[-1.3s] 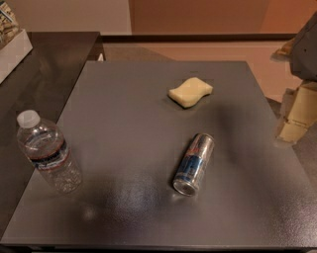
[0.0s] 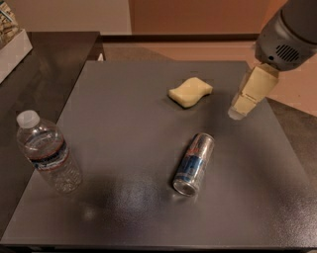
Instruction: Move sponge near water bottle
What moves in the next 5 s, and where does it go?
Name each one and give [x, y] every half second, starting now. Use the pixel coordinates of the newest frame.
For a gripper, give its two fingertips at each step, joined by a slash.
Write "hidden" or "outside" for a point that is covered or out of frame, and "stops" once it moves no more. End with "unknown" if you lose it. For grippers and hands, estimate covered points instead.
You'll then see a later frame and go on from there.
yellow sponge: [191, 92] [191, 92] [191, 92] [191, 92] [191, 92] [191, 92] [190, 93] [186, 91] [173, 88] [160, 92] [153, 95]
robot gripper: [235, 117]/[254, 48] [215, 108]/[238, 53] [198, 104]/[222, 57] [183, 103]/[206, 62] [177, 107]/[197, 69] [179, 109]/[196, 73] [184, 108]/[190, 86] [182, 106]/[185, 84] [173, 103]/[173, 80] [162, 107]/[160, 82] [157, 110]/[152, 84]

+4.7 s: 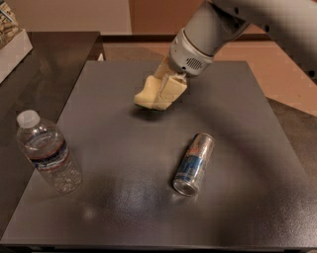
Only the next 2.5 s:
yellow sponge: [156, 93] [152, 96] [140, 104] [130, 116] [121, 130] [114, 143]
robot gripper: [158, 109]/[155, 83] [156, 111]/[151, 85] [147, 119]/[138, 92] [138, 130]/[126, 103] [130, 143]/[114, 116] [124, 156]/[106, 128]

